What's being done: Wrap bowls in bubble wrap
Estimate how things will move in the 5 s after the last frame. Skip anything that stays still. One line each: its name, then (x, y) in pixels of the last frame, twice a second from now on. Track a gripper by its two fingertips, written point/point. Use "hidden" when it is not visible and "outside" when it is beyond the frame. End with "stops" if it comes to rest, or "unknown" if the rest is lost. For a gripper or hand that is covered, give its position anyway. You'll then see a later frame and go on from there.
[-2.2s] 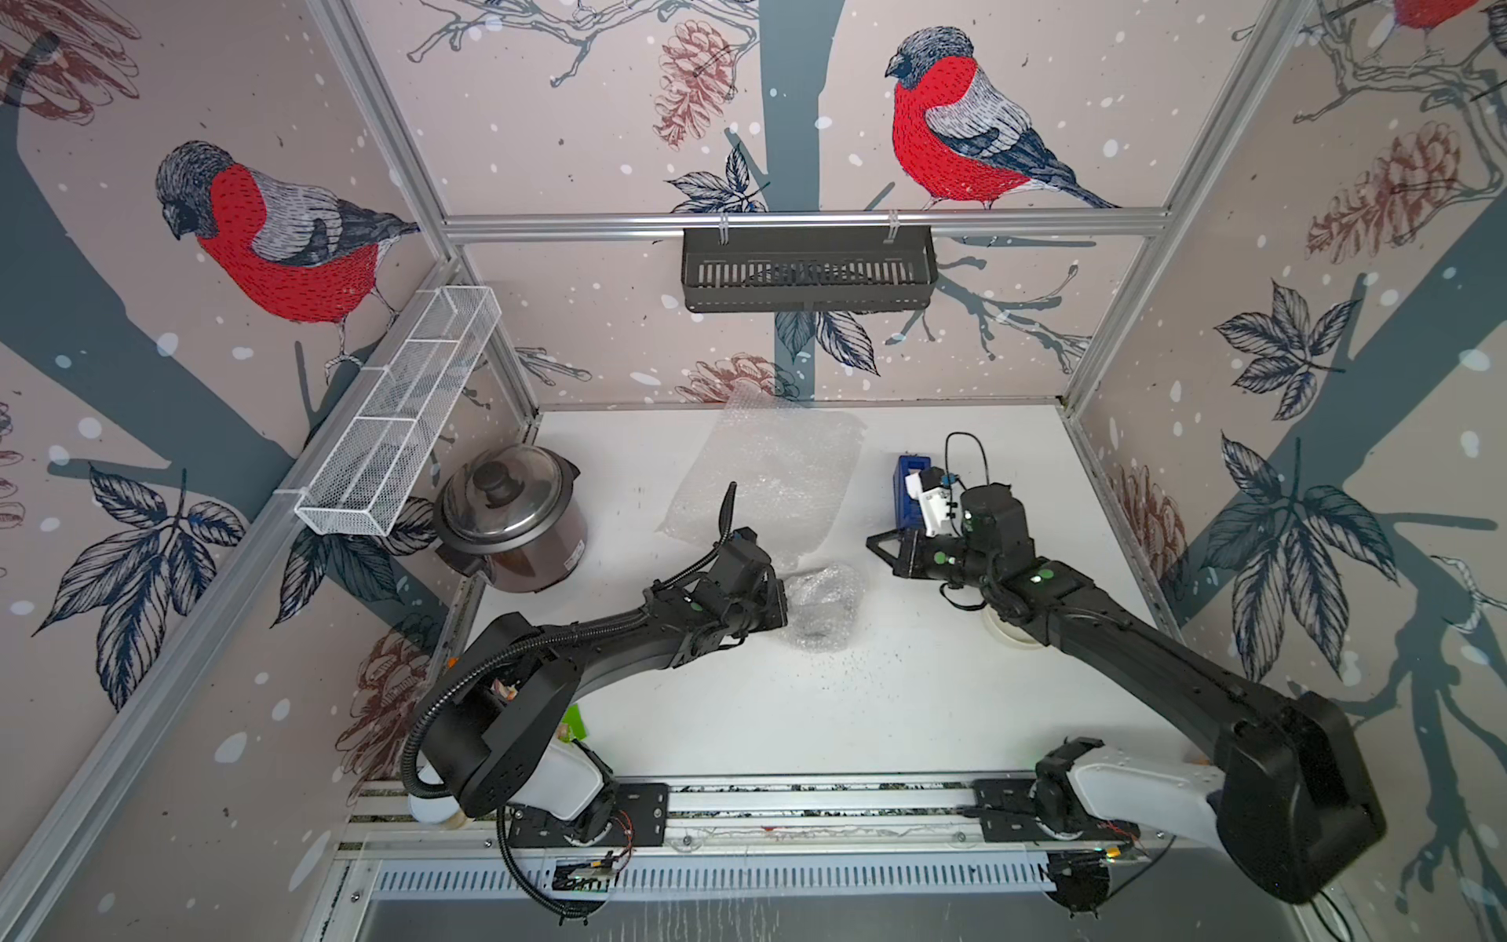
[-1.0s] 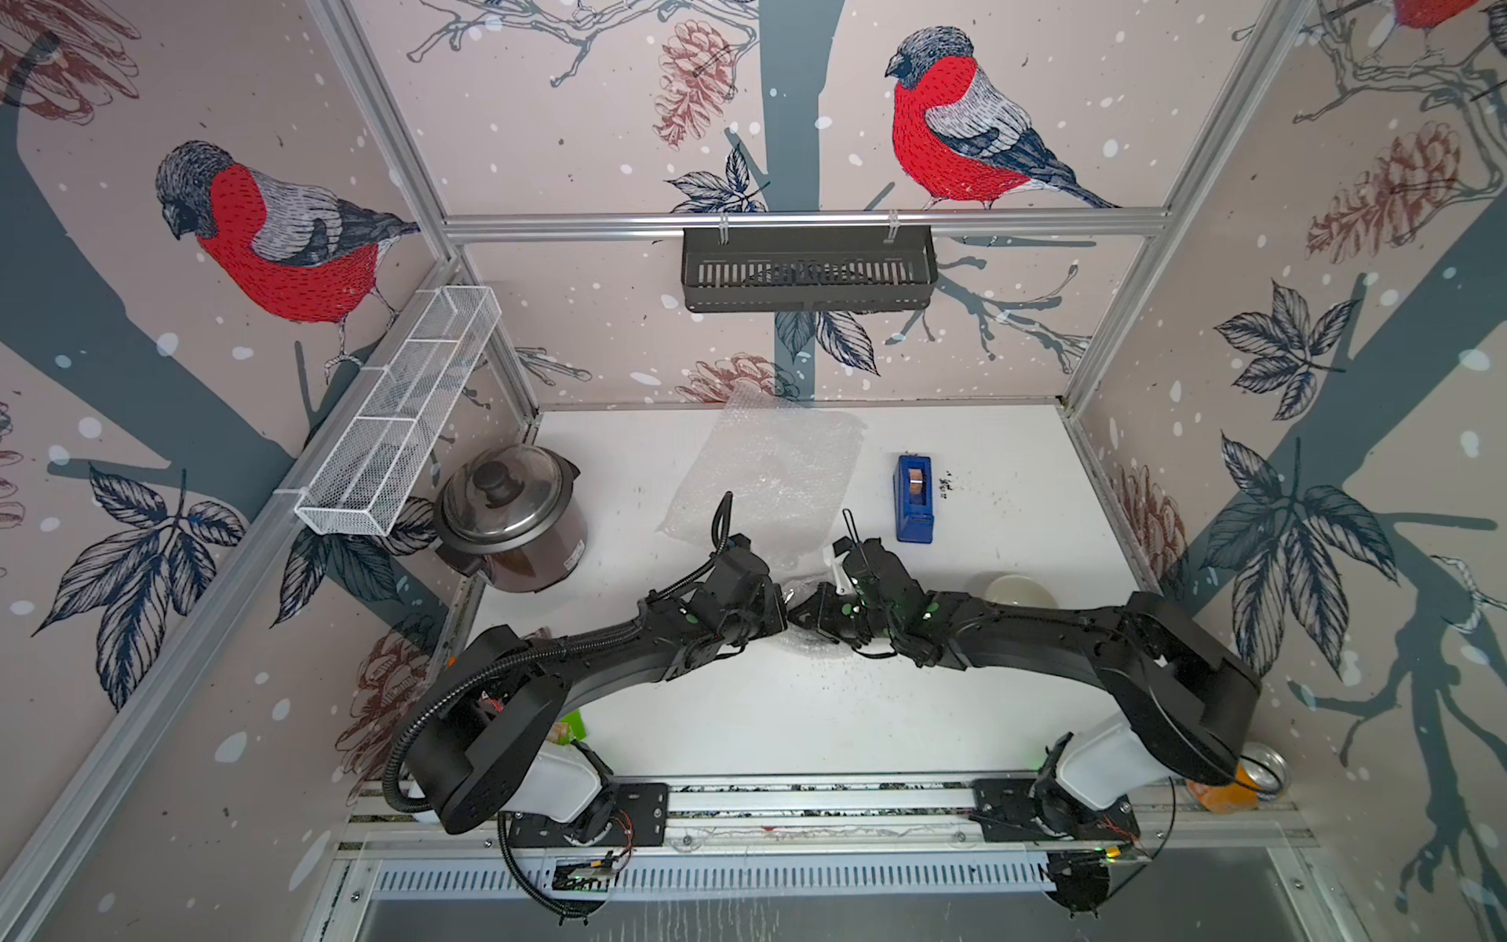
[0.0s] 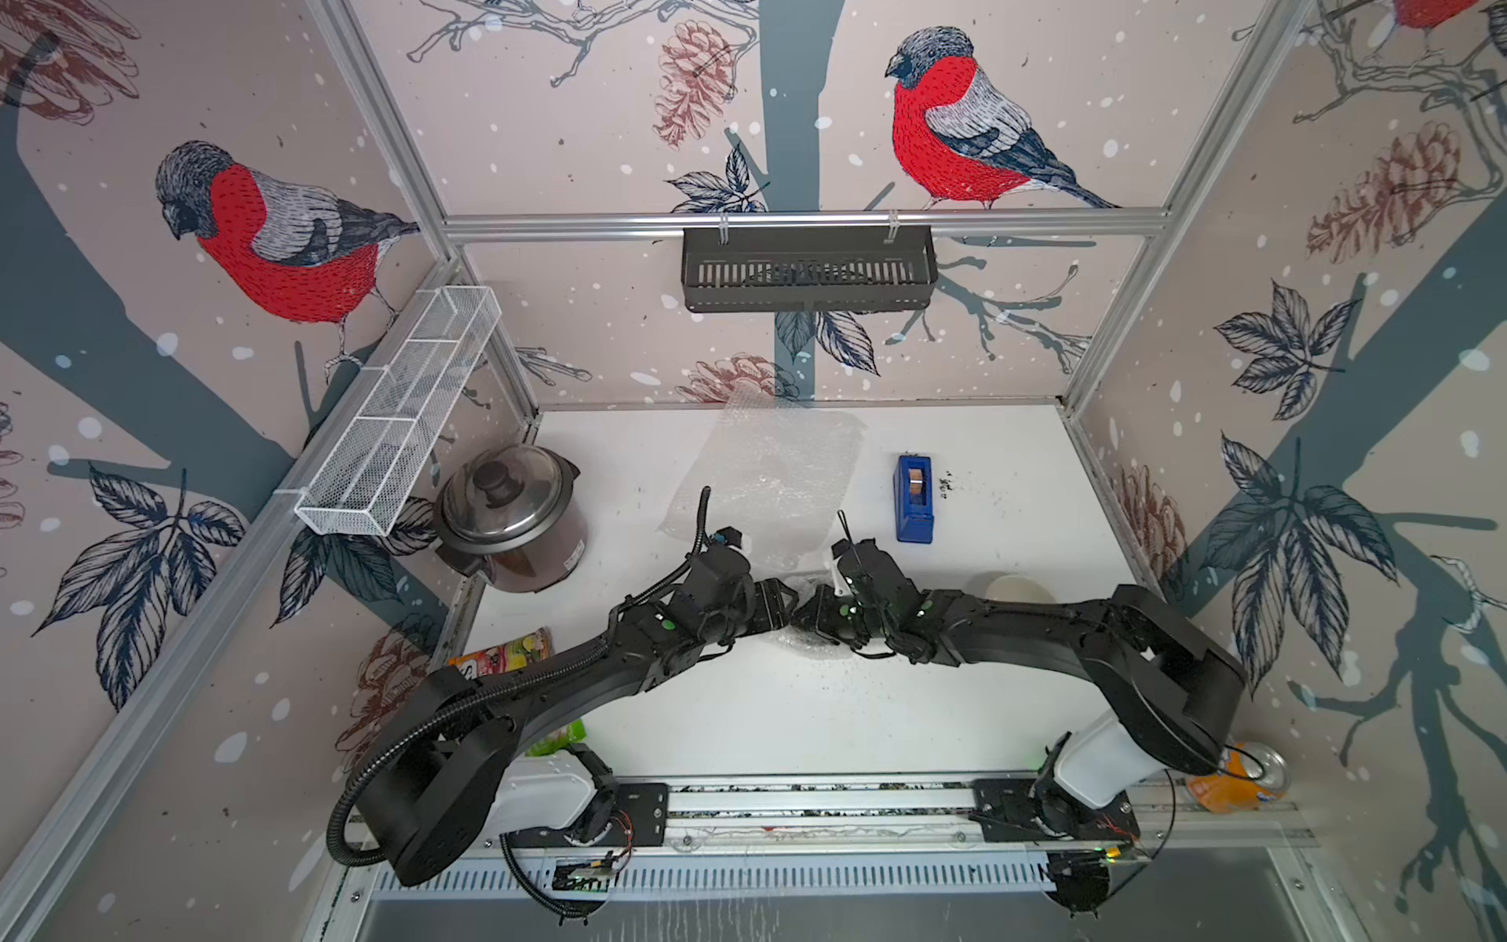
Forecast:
robot's left gripper: (764, 603)/(795, 596) (769, 597)/(785, 592) (779, 595)/(788, 593) (781, 597)/(790, 595) (782, 598)/(790, 596) (784, 602)/(791, 601) (784, 603)/(793, 601) (769, 610)/(792, 604) (759, 626)/(786, 618) stops
robot's right gripper: (790, 620)/(791, 620) (789, 620)/(789, 620) (782, 609)/(800, 615) (784, 610)/(804, 611) (798, 633)/(799, 633) (797, 621)/(798, 621) (802, 635)/(803, 635) (796, 605)/(797, 605) (784, 589)/(794, 589) (810, 616)/(812, 616) (796, 618)/(797, 618)

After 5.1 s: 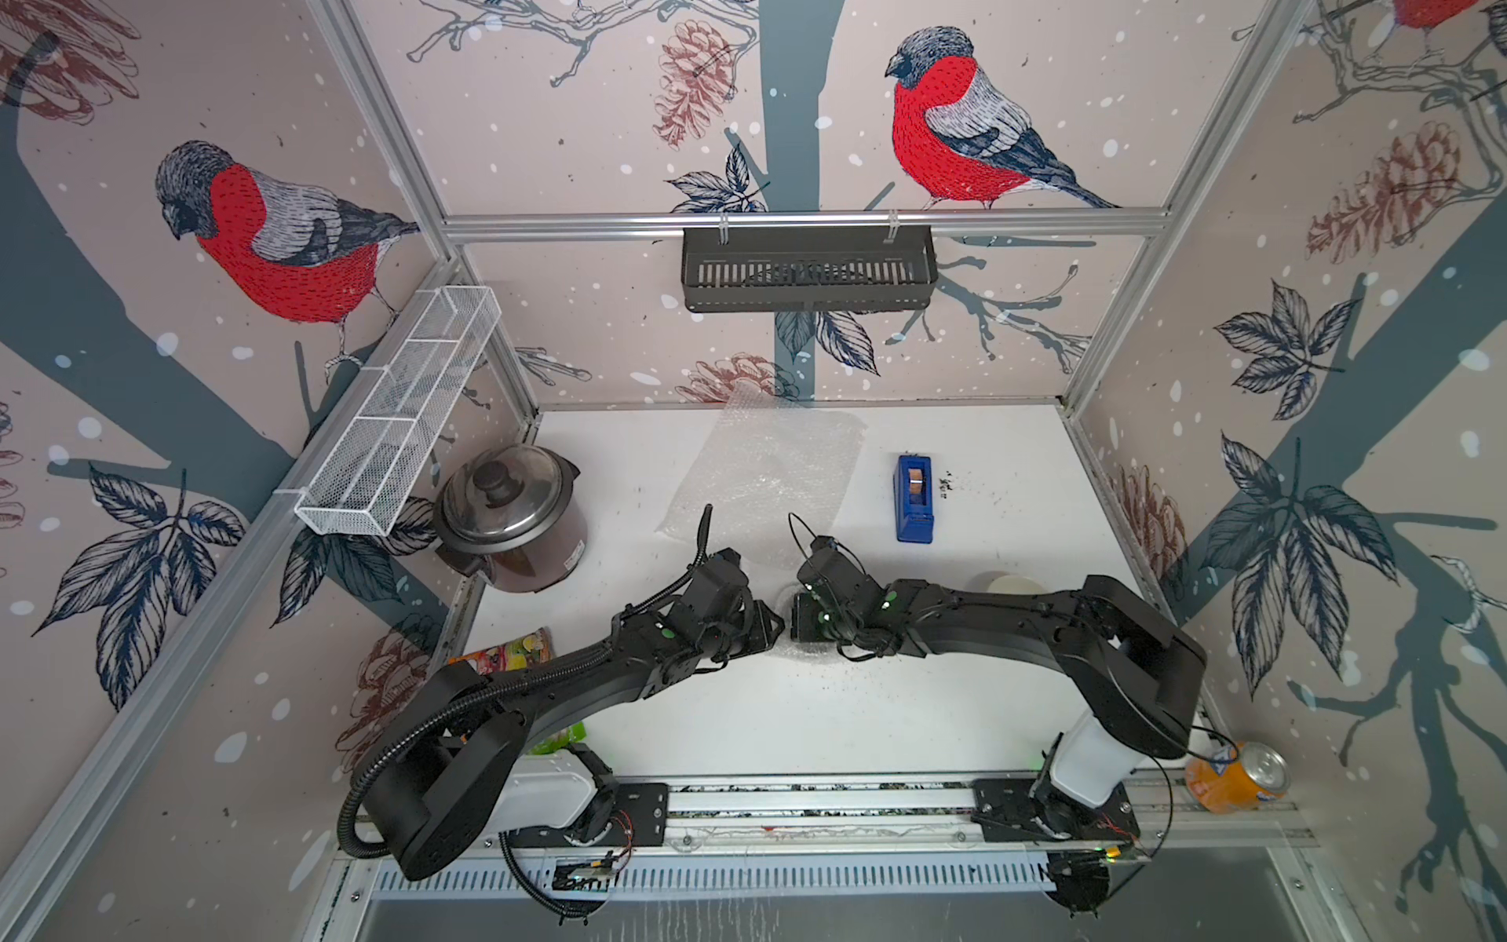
bubble-wrapped bowl: (815, 619) (815, 619) (749, 591) (699, 565) (695, 529) (726, 476) (712, 479) (706, 483) stops
bubble wrap sheet: (765, 478) (765, 478) (765, 478) (779, 512) (804, 567) (793, 614) stops
robot's left gripper: (770, 628)/(783, 624) (776, 620)/(776, 620) (719, 579)/(720, 579) (689, 562)/(690, 561) (683, 492)/(684, 491) (709, 452)/(709, 451) (692, 475)/(692, 475) (655, 501)/(680, 476) (704, 461)/(705, 461) (696, 485)/(697, 484) (685, 483)/(698, 473)
robot's right gripper: (794, 618)/(795, 618) (827, 535)/(863, 543) (797, 521)/(828, 523) (826, 576)/(827, 576) (849, 657)/(850, 657) (833, 709)/(834, 709) (841, 712)/(862, 703) (840, 678)/(870, 669) (885, 646)/(914, 647) (1025, 624)/(1075, 667) (1036, 613)/(1082, 664)

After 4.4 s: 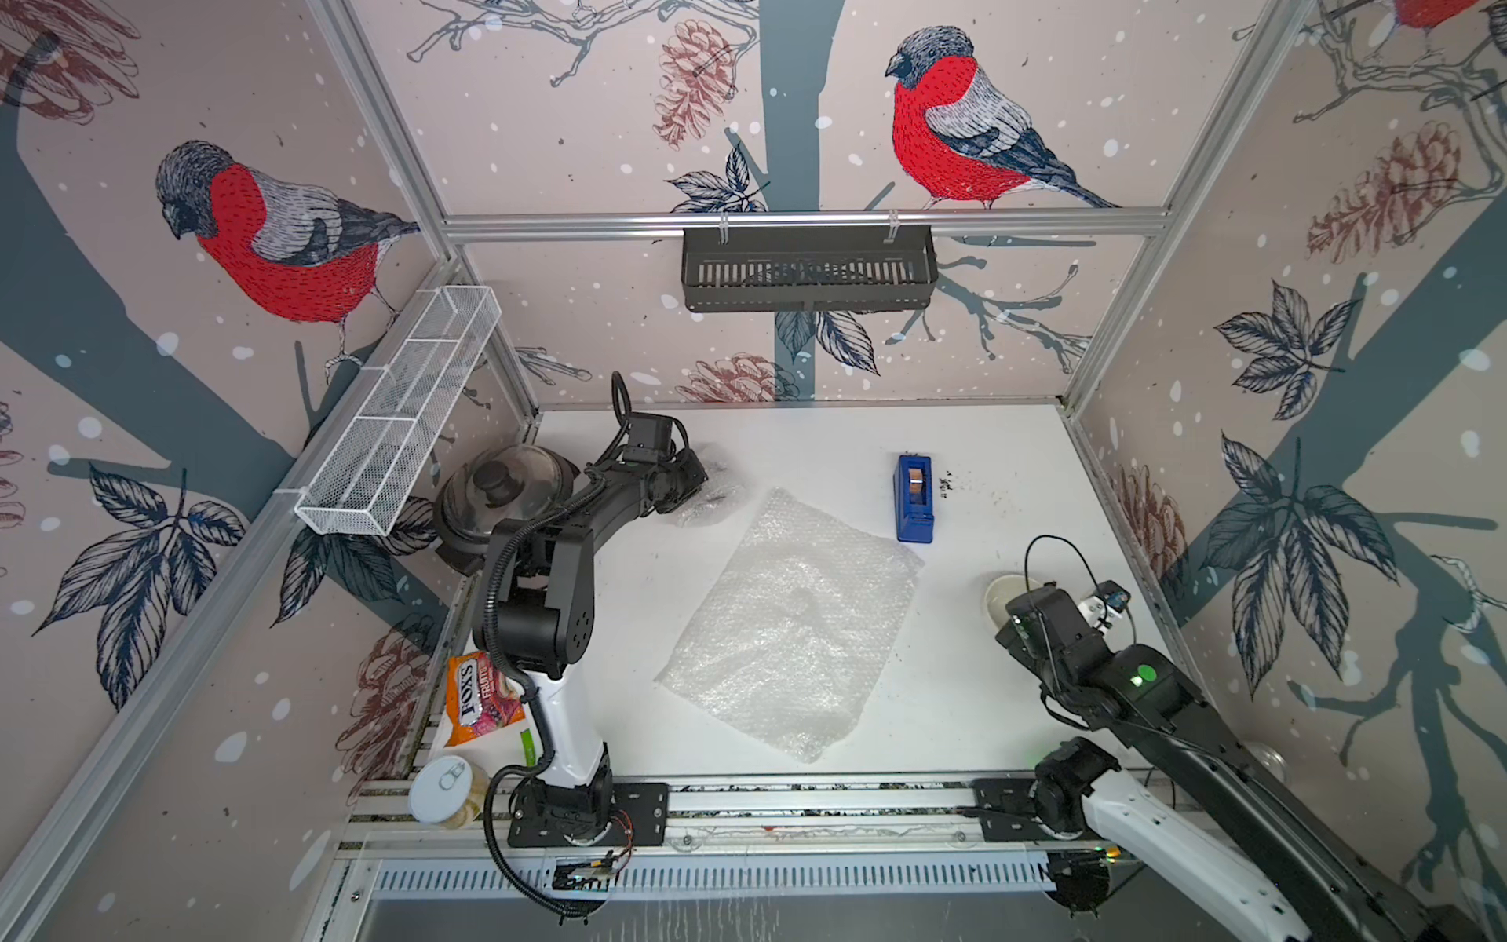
cream bowl: (1022, 610) (1022, 610) (1020, 608) (944, 597) (868, 586) (798, 587) (787, 589) (789, 589) (789, 589) (789, 591) (803, 604)
robot's left gripper: (699, 480)/(699, 480) (686, 488)/(696, 481) (751, 515)/(771, 510) (781, 605)/(788, 603) (771, 562)/(789, 556) (723, 587)/(746, 578) (742, 590)/(764, 581) (743, 596)/(760, 590) (744, 599)/(758, 594) (756, 609)/(769, 605) (775, 609)/(783, 607)
robot's right gripper: (1016, 623)/(1068, 664) (1037, 620)/(1080, 668) (1036, 602)/(1072, 642) (1050, 621)/(1052, 624) (893, 594)/(896, 595) (832, 590)/(835, 590) (813, 575)/(850, 576) (889, 554)/(924, 566) (888, 572)/(895, 573) (897, 589)/(898, 589) (826, 585)/(826, 585)

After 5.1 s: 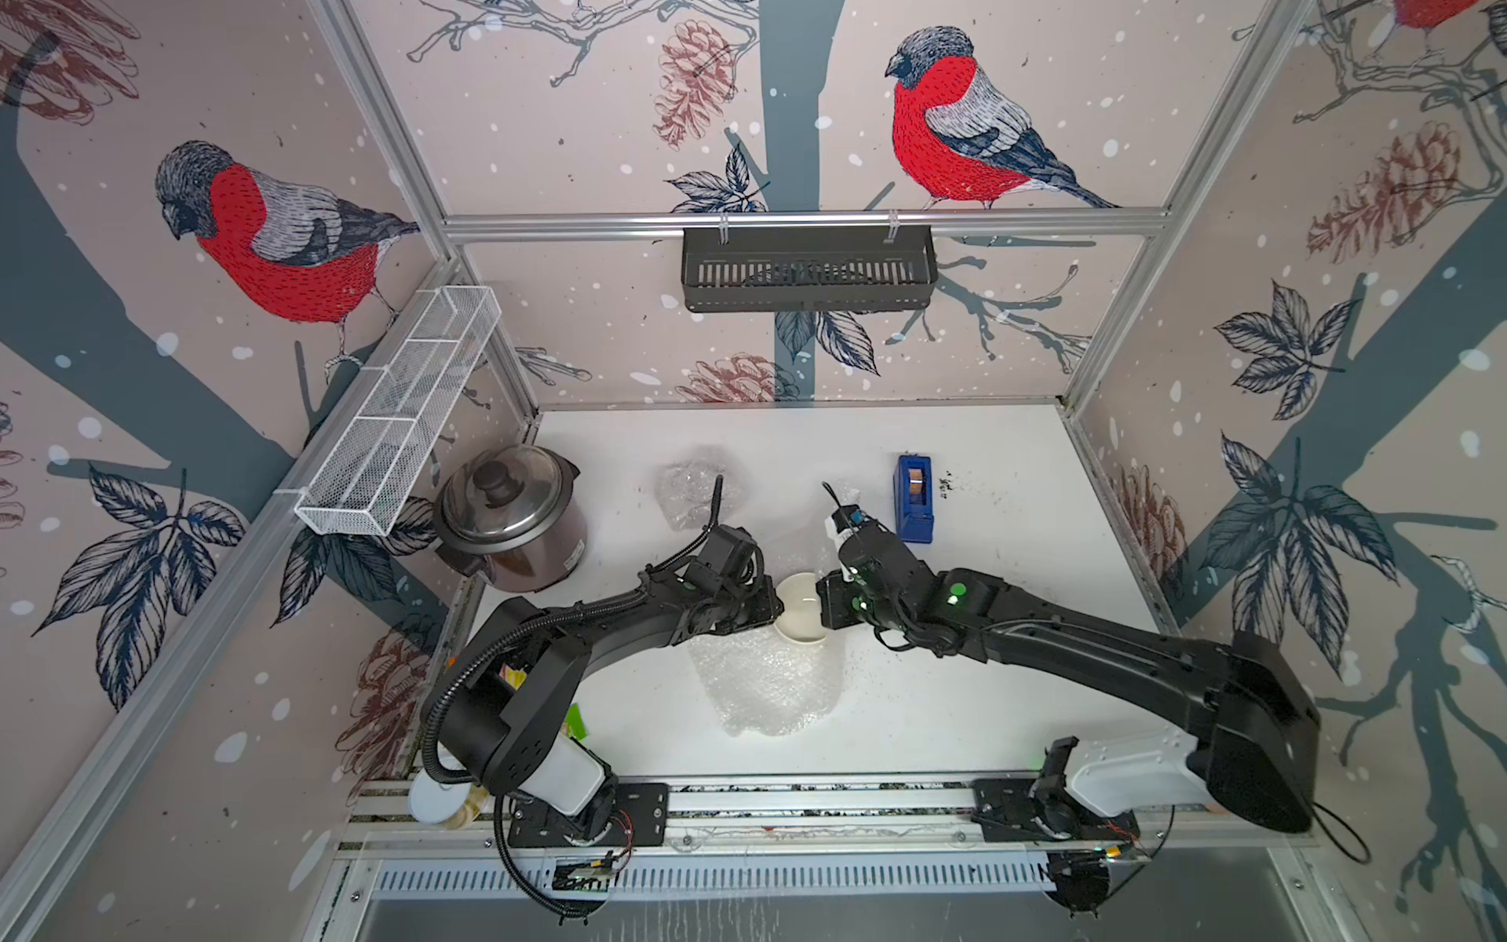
robot's left gripper: (775, 610)/(783, 608) (766, 608)/(786, 601) (767, 606)/(790, 597) (771, 611)/(788, 605) (770, 613)/(788, 606) (676, 603)/(704, 585) (660, 612)/(680, 596) (694, 592)/(696, 591) (768, 577)/(769, 577) (804, 593)/(805, 592) (794, 610)/(795, 609)
robot's right gripper: (818, 588)/(819, 587) (799, 623)/(800, 623) (798, 625)/(800, 625) (798, 593)/(823, 588) (800, 613)/(806, 612) (798, 619)/(803, 619) (798, 619)/(801, 619) (798, 618)/(801, 618) (799, 615)/(800, 615) (808, 614)/(810, 614) (819, 585)/(844, 589)

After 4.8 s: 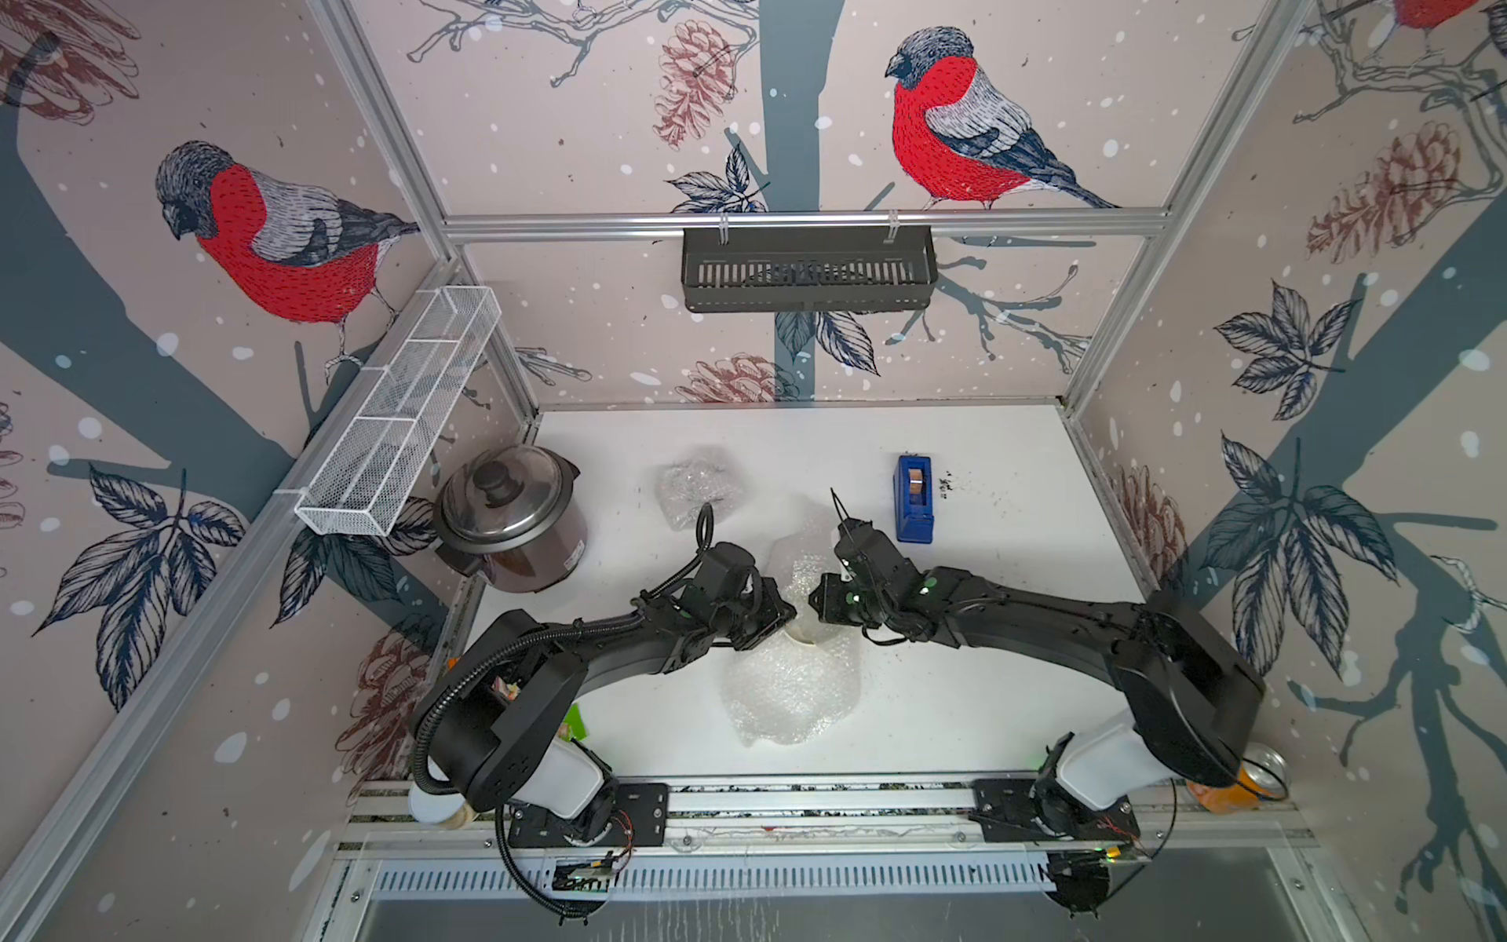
robot's left gripper: (794, 612)/(795, 611) (798, 606)/(798, 605) (828, 593)/(829, 592) (822, 626)/(823, 626) (824, 625)/(825, 625) (819, 626)/(831, 619) (787, 606)/(812, 590) (767, 606)/(774, 601) (789, 594)/(789, 594) (811, 611)/(811, 611) (822, 614)/(823, 614)
robot's right gripper: (809, 599)/(818, 600) (846, 606)/(874, 608) (844, 617)/(850, 617) (843, 606)/(853, 608) (823, 609)/(829, 610) (823, 614)/(825, 615) (821, 620)/(822, 620) (808, 602)/(818, 603) (815, 596)/(826, 598) (816, 581)/(848, 589) (814, 595)/(831, 599)

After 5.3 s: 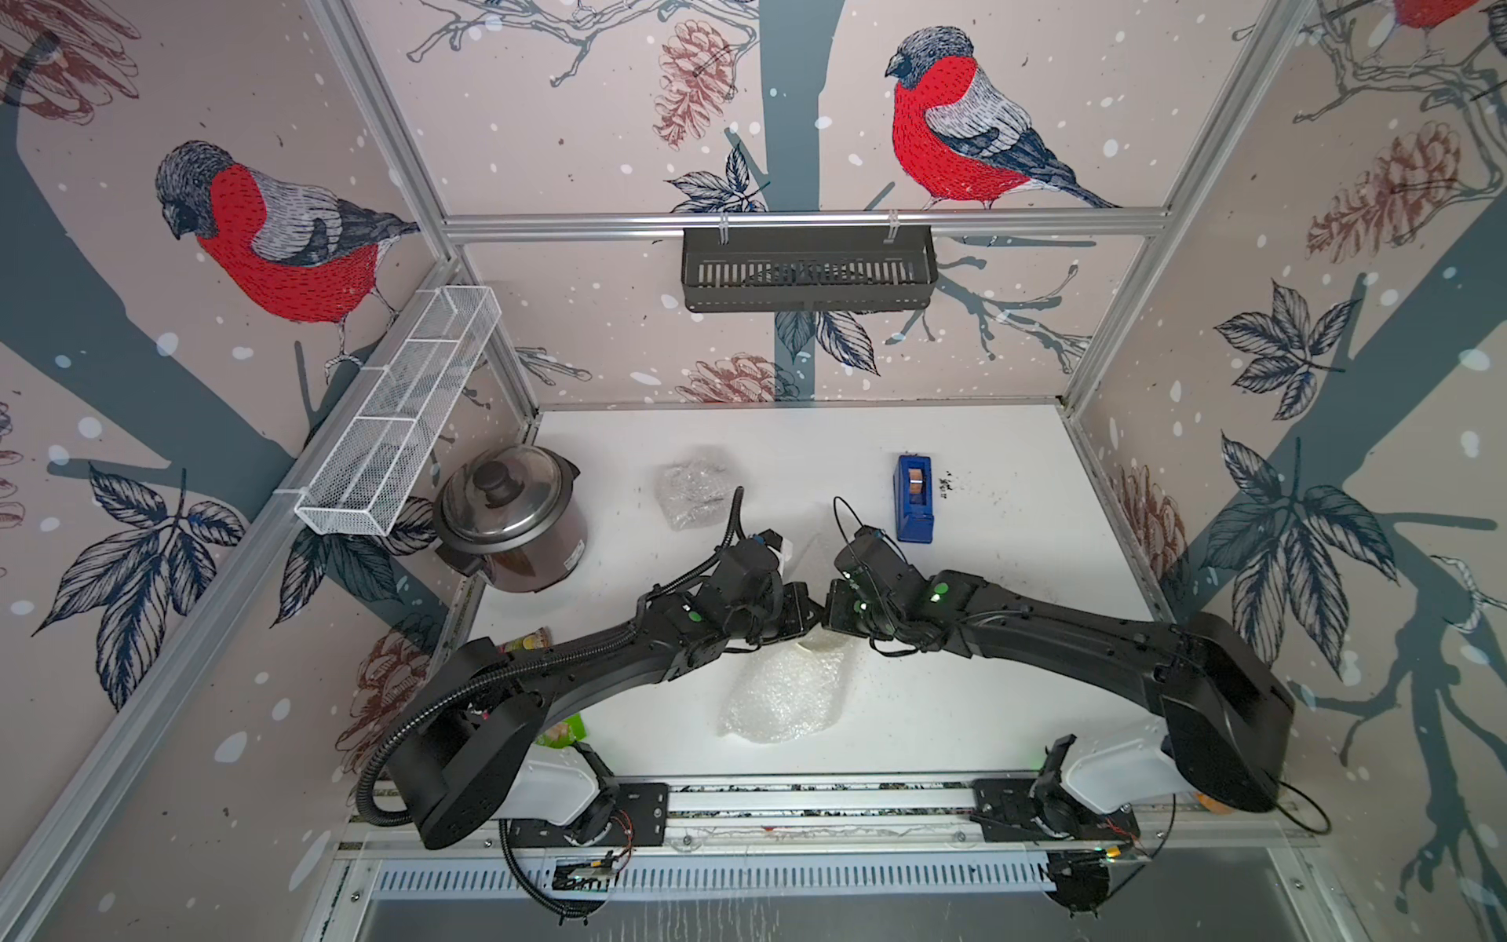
robot's left gripper: (824, 613)/(825, 612) (767, 594)/(805, 580) (773, 614)/(812, 605) (785, 617)/(806, 613) stops
robot's right gripper: (826, 610)/(827, 610) (833, 624)/(834, 624) (829, 621)/(830, 621) (825, 620)/(828, 621) (856, 546)/(886, 555) (828, 513)/(861, 516) (843, 521)/(844, 521) (840, 516)/(854, 516) (831, 518)/(868, 514) (849, 515)/(850, 515) (820, 570)/(821, 570)

